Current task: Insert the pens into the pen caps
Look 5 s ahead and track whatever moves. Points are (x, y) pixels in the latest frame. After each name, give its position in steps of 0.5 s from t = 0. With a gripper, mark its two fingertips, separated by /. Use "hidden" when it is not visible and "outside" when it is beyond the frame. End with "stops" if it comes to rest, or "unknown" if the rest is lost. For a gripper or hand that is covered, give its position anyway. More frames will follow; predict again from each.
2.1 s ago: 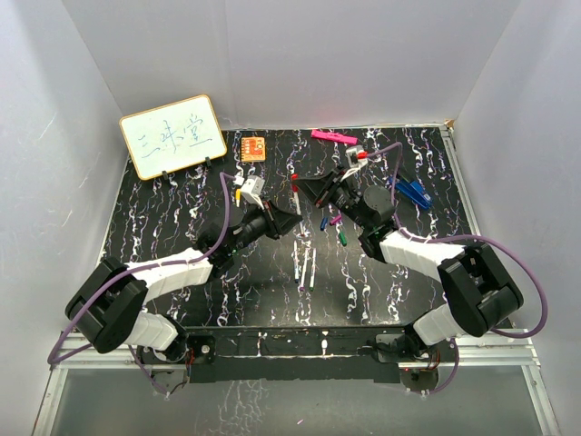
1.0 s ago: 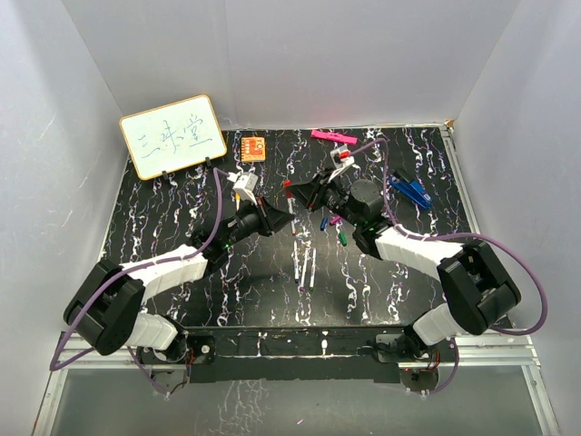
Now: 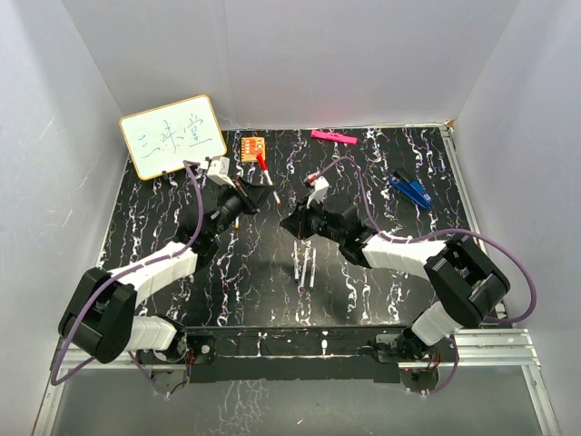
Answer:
white pen with red tip: (270, 183) (253, 188) (269, 207) (277, 212) (279, 211) (280, 211) (279, 208) (263, 216) (256, 205) (249, 209) (247, 210)
red pen cap: (261, 162) (247, 167) (268, 184) hidden (278, 191) (278, 191) (278, 188) (266, 194) (258, 184) hidden hidden
robot's left gripper: (272, 185)/(273, 185) (256, 190)/(257, 190) (271, 211)/(272, 212) (279, 215)/(280, 215) (280, 213)/(281, 214) (280, 211)/(281, 211) (279, 208)/(280, 209) (265, 216)/(266, 217) (256, 206)/(258, 206) (247, 210)/(249, 210) (244, 212)/(247, 212)
robot's right gripper: (281, 222)/(282, 221) (285, 201)/(300, 194) (269, 178)/(285, 168) (266, 182)/(278, 174) (270, 181)/(273, 179) (270, 181)/(273, 179) (271, 178)/(274, 176) (275, 154)/(290, 149) (296, 159)/(314, 156) (300, 162)/(320, 160) (298, 165)/(327, 162)

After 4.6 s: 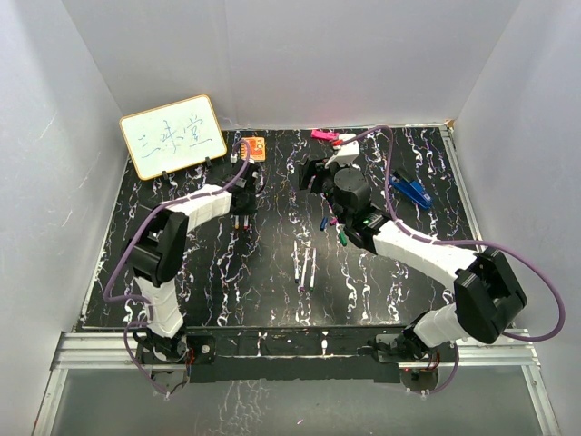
robot's left gripper: (246, 212)/(248, 212) (244, 212)/(248, 212) (244, 211)/(249, 211) (258, 199)/(263, 200) (282, 240)/(288, 241) (286, 255)/(297, 259) (288, 251)/(299, 255) (290, 251)/(302, 256) (289, 253)/(301, 257) (286, 258)/(298, 262) (278, 269)/(289, 273)
robot's right gripper: (299, 163)/(321, 161) (297, 165)/(329, 162) (302, 163)/(336, 163) (315, 159)/(349, 163) (337, 156)/(369, 165) (334, 159)/(364, 166) (330, 162)/(360, 168) (329, 163)/(358, 169) stops

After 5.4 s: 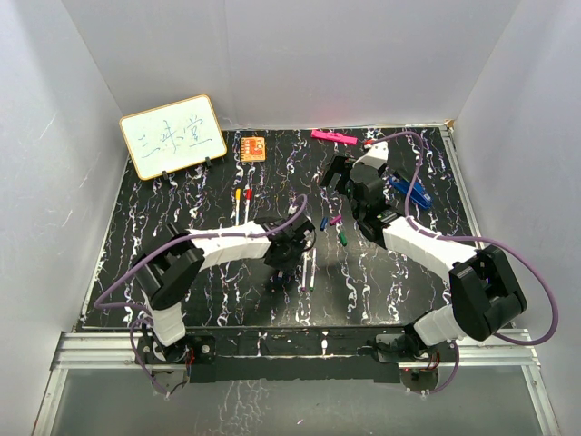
white pen with blue tip: (286, 257) (287, 257) (284, 256) (274, 246) (263, 231) stops
robot's left gripper: (279, 268)/(289, 272) (281, 265)/(287, 266) (282, 265)/(285, 266) (263, 255)/(266, 256) (256, 235)/(259, 235) stops
robot's right gripper: (326, 166)/(356, 172) (326, 167)/(356, 173) (327, 174)/(355, 179) (328, 195)/(347, 198) (316, 208)/(335, 209) (314, 213)/(332, 213) (314, 215)/(332, 215) (313, 216)/(329, 216) (310, 219)/(326, 219) (310, 224)/(325, 225) (313, 224)/(325, 224)

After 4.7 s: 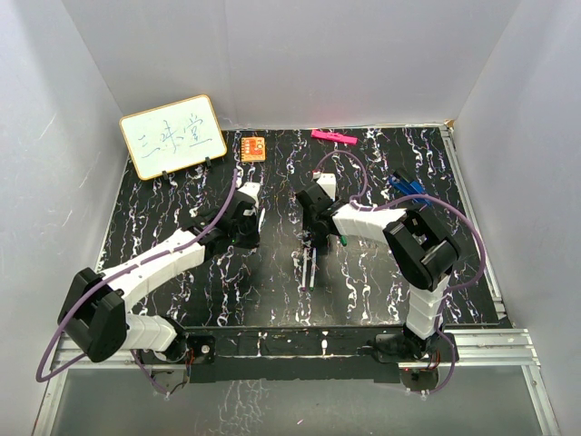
white pen with blue tip: (260, 229) (261, 229) (261, 230) (263, 234) (280, 228) (292, 221) (300, 216) stops
robot's left gripper: (256, 237)/(259, 238) (257, 237)/(260, 238) (256, 240)/(259, 240) (260, 241)/(263, 241) (278, 238)/(280, 239) (299, 227)/(300, 227) (301, 225)/(302, 225) (301, 226)/(303, 226) (301, 225)/(303, 225) stops
robot's right gripper: (311, 224)/(325, 224) (316, 223)/(324, 223) (312, 220)/(314, 220) (307, 211)/(310, 211) (308, 176)/(310, 176) (307, 174)/(309, 174) stops

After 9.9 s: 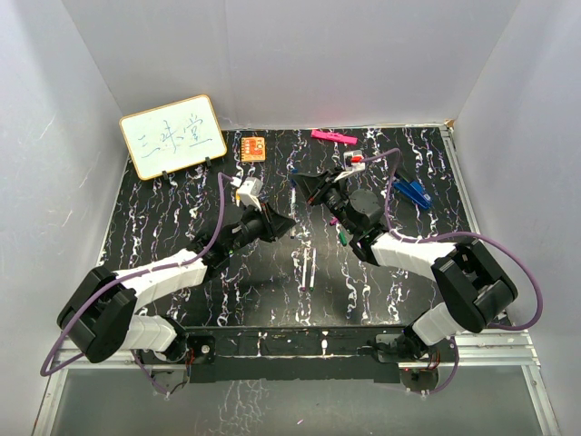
blue pen cap: (294, 177) (293, 177) (293, 177) (293, 178) (292, 178) (292, 178) (292, 179) (290, 182) (288, 185) (286, 184) (282, 184)
robot's left gripper: (293, 220)/(295, 221) (293, 220)/(295, 221) (294, 220)/(296, 220) (293, 220)/(295, 220) (293, 221)/(295, 221) (292, 219)/(294, 219) (292, 218)/(294, 218) (291, 216)/(293, 216) (290, 214)/(292, 214) (285, 210)/(287, 210) (283, 209)/(285, 209)
robot's right gripper: (295, 174)/(297, 173) (294, 173)/(296, 173) (294, 173)/(296, 173) (294, 174)/(296, 173) (293, 175)/(295, 174) (293, 175)/(295, 175) (292, 176)/(294, 176) (289, 181)/(290, 180) (287, 184)/(289, 184) (285, 183)/(287, 183) (281, 185)/(283, 184)

